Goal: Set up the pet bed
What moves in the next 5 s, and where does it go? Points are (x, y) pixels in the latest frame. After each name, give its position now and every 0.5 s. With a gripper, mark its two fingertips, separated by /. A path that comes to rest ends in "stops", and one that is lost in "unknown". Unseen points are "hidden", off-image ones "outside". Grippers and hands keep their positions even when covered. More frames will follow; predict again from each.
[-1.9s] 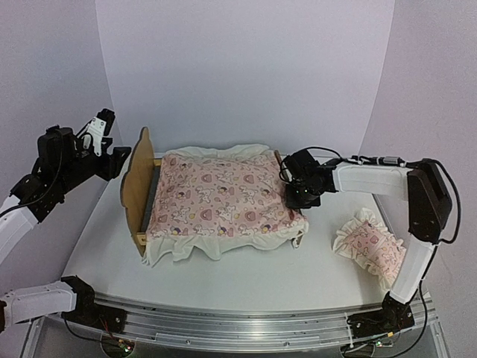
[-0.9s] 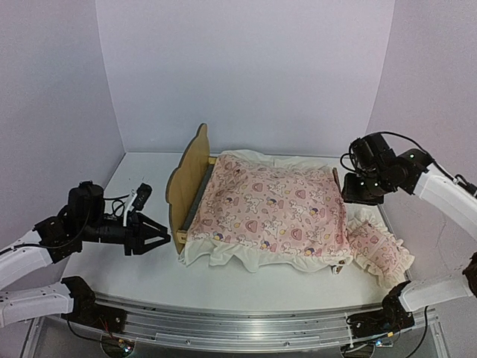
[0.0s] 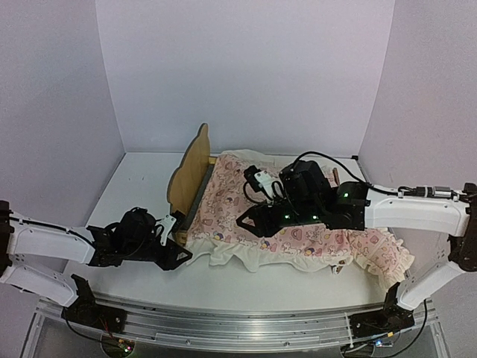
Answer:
robot's left gripper: (182, 250)/(191, 256) (193, 248)/(193, 248) (197, 233)/(197, 233) (196, 234)/(196, 234) (197, 234)/(197, 234) (195, 233)/(197, 234) (185, 234)/(190, 239) (196, 250)/(198, 254) stops
robot's right gripper: (238, 222)/(249, 216) (216, 243)/(225, 235) (201, 263)/(208, 256) (195, 254)/(202, 250) (187, 253)/(193, 249) (192, 251)/(193, 250) (199, 234)/(199, 234) (198, 239)/(198, 239) (196, 239)/(196, 239) (199, 243)/(202, 242) (201, 246)/(203, 246)

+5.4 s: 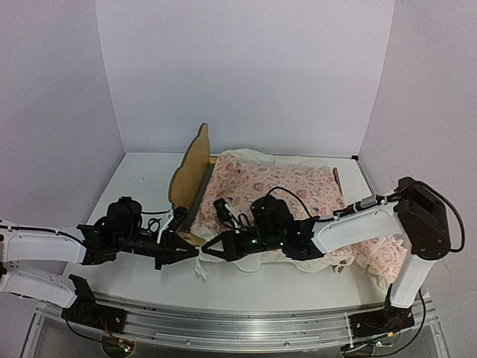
robot's left gripper: (197, 252)/(197, 252) (194, 248)/(194, 248) (193, 246)/(193, 246) (194, 246)/(194, 246) (195, 248)/(195, 248) (196, 252)/(196, 252) (195, 252)/(195, 252) (186, 238)/(186, 238) (185, 227)/(185, 227) (196, 211)/(196, 211) (196, 207)/(196, 207)
robot's right gripper: (204, 249)/(204, 249) (210, 249)/(210, 249) (216, 251)/(218, 250) (220, 265)/(225, 263) (201, 264)/(209, 263) (197, 257)/(201, 256) (198, 258)/(198, 258) (217, 260)/(219, 259) (234, 275)/(241, 271) (226, 260)/(233, 255) (212, 233)/(225, 223)

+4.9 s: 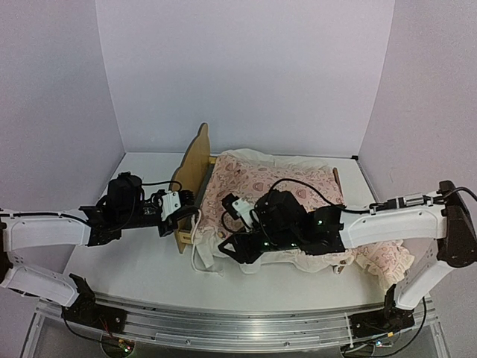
wooden pet bed frame: (254, 206) (254, 206) (256, 205) (257, 204) (259, 203) (263, 199) stops
large pink mattress with white frill and ties: (271, 209) (273, 209) (275, 208) (278, 207) (280, 207) (284, 204) stops
robot's left gripper: (196, 210)/(196, 210) (195, 206)/(195, 206) (200, 204)/(200, 204) (203, 217)/(203, 217) (205, 220)/(205, 220) (210, 214)/(210, 215) (210, 212)/(216, 224) (207, 207)/(214, 222) (211, 215)/(207, 232) (216, 225)/(208, 236) (212, 226)/(212, 226)
robot's right gripper: (221, 247)/(232, 239) (216, 240)/(221, 235) (233, 217)/(233, 217) (235, 212)/(236, 212) (236, 214)/(236, 214) (236, 210)/(236, 210) (237, 207)/(237, 207) (231, 206)/(231, 206) stops

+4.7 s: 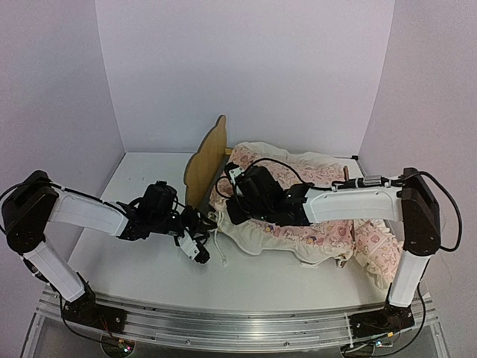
wooden pet bed frame: (265, 197) (265, 197) (265, 197) (264, 197) (264, 197) (262, 197) (261, 197) (260, 197) (258, 196) (250, 194) (255, 192)
large pink mattress with white frill and ties: (285, 201) (285, 201) (285, 201) (285, 201) (284, 201) (282, 202) (281, 202) (280, 202) (278, 201) (270, 198) (274, 191)
robot's left gripper: (216, 226)/(209, 234) (217, 212)/(217, 212) (220, 211)/(220, 211) (225, 210)/(225, 210) (223, 214)/(224, 217) (217, 215)/(221, 226) (212, 206)/(212, 226) (206, 209)/(203, 229) (207, 214)/(203, 231) (203, 221)/(202, 223) (211, 212)/(211, 214)
robot's right gripper: (231, 203)/(231, 203) (234, 200)/(234, 200) (237, 199)/(237, 199) (238, 200)/(238, 200) (235, 203)/(240, 201) (242, 209)/(250, 205) (245, 215)/(254, 211) (244, 220)/(252, 216) (247, 235)/(255, 230) (242, 254)/(250, 248) (213, 251)/(224, 243)

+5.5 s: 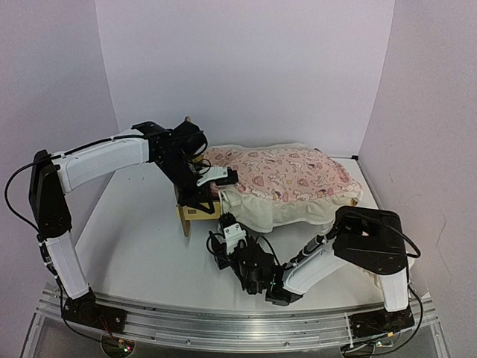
wooden pet bed frame: (259, 189) (259, 189) (256, 189) (248, 192) (244, 198) (244, 207) (243, 207) (243, 207) (241, 207) (238, 207) (235, 207)
large pink mattress with white frill and ties: (279, 183) (279, 183) (275, 184) (266, 192) (263, 202) (261, 212) (260, 212) (260, 211) (256, 214) (252, 216) (247, 215)
robot's left gripper: (214, 210)/(214, 212) (214, 210)/(214, 212) (210, 217)/(211, 219) (206, 224)/(207, 229) (196, 231)/(190, 244) (197, 233)/(194, 244) (186, 225)/(182, 242) (194, 228)/(194, 234) (186, 228)/(186, 228) (174, 225)/(174, 225) (168, 221)/(168, 221)
robot's right gripper: (212, 231)/(228, 224) (221, 220)/(225, 219) (218, 246)/(218, 246) (224, 259)/(224, 259) (222, 260)/(222, 260) (218, 264)/(218, 264) (218, 262)/(219, 262) (215, 266)/(216, 266) (205, 290)/(213, 281) (285, 219)/(302, 217) (318, 236)/(332, 237)

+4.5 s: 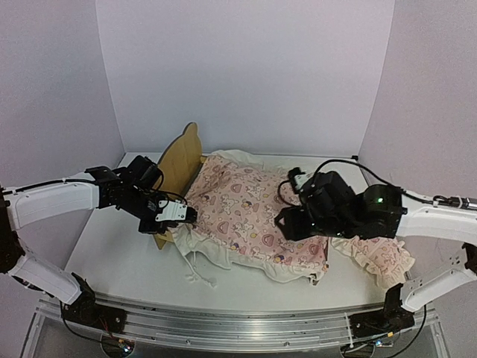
wooden pet bed frame: (238, 207) (235, 207) (230, 202) (225, 195) (225, 195) (225, 195) (225, 195) (226, 195) (227, 199) (228, 203) (229, 205)
large pink mattress with white frill and ties: (252, 216) (247, 215) (243, 208) (240, 199) (240, 199) (240, 199) (240, 199) (241, 199) (243, 201) (245, 204) (246, 206)
robot's left gripper: (174, 226)/(174, 226) (168, 222)/(168, 222) (162, 214)/(162, 214) (158, 209)/(157, 219) (165, 229)/(157, 249) (179, 258)/(163, 269) (181, 250)/(173, 256) (183, 245)/(183, 245) (177, 234)/(177, 234) (176, 235)/(176, 235) (176, 238)/(176, 238)
robot's right gripper: (276, 222)/(292, 219) (319, 235)/(333, 236) (311, 231)/(323, 232) (306, 213)/(317, 213) (299, 202)/(312, 200) (256, 231)/(269, 227) (250, 230)/(263, 226) (245, 235)/(258, 229) (221, 253)/(230, 249) (183, 263)/(189, 256) (174, 245)/(178, 240)

